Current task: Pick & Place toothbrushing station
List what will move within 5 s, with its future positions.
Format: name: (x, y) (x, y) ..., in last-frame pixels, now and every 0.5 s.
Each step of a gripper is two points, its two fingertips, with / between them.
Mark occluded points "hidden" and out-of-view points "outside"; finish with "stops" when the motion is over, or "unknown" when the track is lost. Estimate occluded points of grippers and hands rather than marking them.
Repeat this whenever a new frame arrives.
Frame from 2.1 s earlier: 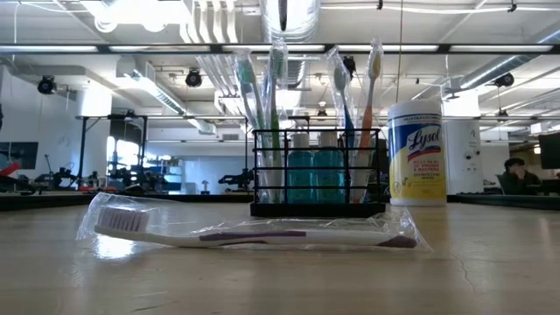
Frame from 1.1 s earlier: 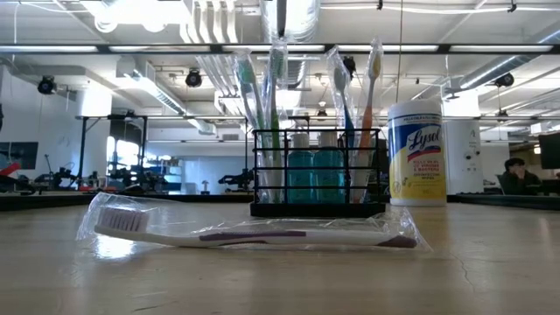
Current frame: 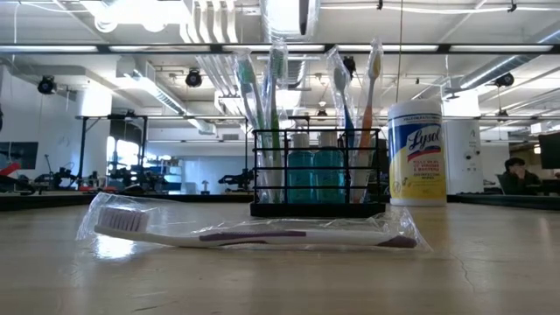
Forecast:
wrapped lavender toothbrush: (304, 9) (352, 8) (370, 39) (360, 86) (353, 111) (353, 119) (353, 127) (353, 129) (353, 129) (353, 129) hidden
robot's left gripper: outside outside (143, 1)/(141, 0) (142, 13)/(141, 12) (142, 12)/(140, 11) (138, 9)/(136, 7) stops
robot's right gripper: outside outside outside (355, 40)/(355, 41) (340, 87)/(340, 87) (339, 105)/(339, 106) (351, 78)/(355, 87) outside outside (323, 146)/(318, 154) (332, 227)/(323, 216)

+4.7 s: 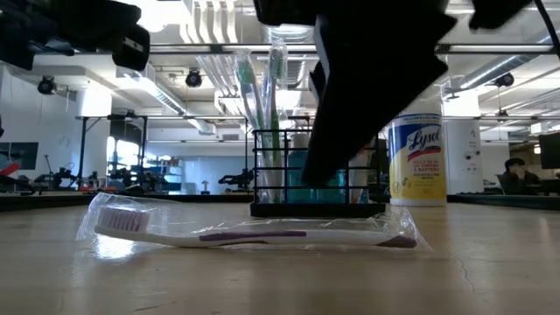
wrapped purple and white toothbrush: (254, 234) (249, 233) (232, 189) (222, 163) hidden hidden hidden hidden hidden hidden (227, 7)
robot's left gripper: (136, 8)/(133, 7) (136, 8)/(134, 7) (136, 9)/(134, 7) (136, 14)/(133, 11) outside outside outside outside outside outside outside
robot's right gripper: (312, 183)/(310, 181) (336, 237)/(327, 225) (346, 250)/(342, 245) (300, 81)/(299, 82) outside outside outside outside outside outside outside

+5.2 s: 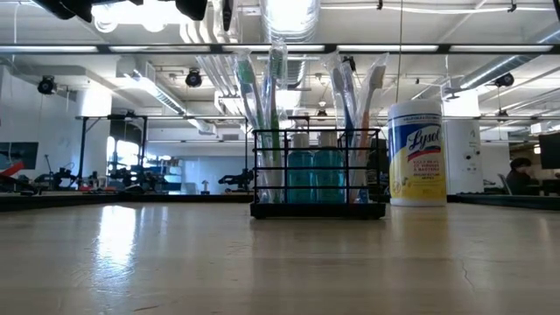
wrapped purple and white toothbrush: (227, 7) (228, 8) (229, 9) hidden (347, 7) (367, 19) (367, 43) (354, 65) (350, 90) (347, 116) (347, 121)
robot's left gripper: outside outside outside outside outside outside (147, 11)/(146, 9) (146, 9)/(146, 8) (146, 9)/(146, 8) stops
robot's right gripper: outside outside outside outside outside outside (366, 28)/(367, 29) (347, 41)/(348, 41) (342, 74)/(343, 74) (340, 97)/(342, 97) (328, 80)/(342, 81)

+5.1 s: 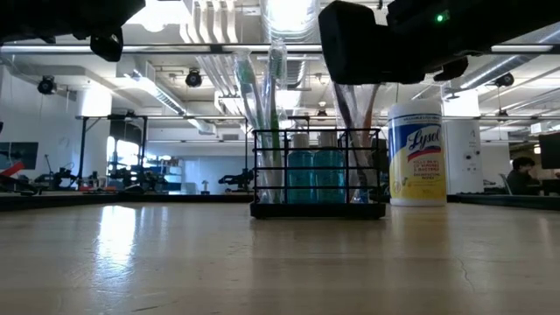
robot's left gripper: (147, 13)/(146, 12) (147, 13)/(146, 11) (147, 12)/(146, 10) (147, 13)/(146, 12) (147, 14)/(146, 14) (141, 16)/(139, 15) outside outside (132, 26)/(132, 26) (131, 70)/(131, 70) (122, 65)/(122, 65)
robot's right gripper: (332, 78)/(348, 78) (336, 47)/(354, 47) outside (306, 24)/(306, 24) (319, 49)/(319, 49) outside outside outside (439, 29)/(439, 29) (437, 55)/(437, 55) (440, 62)/(440, 62)

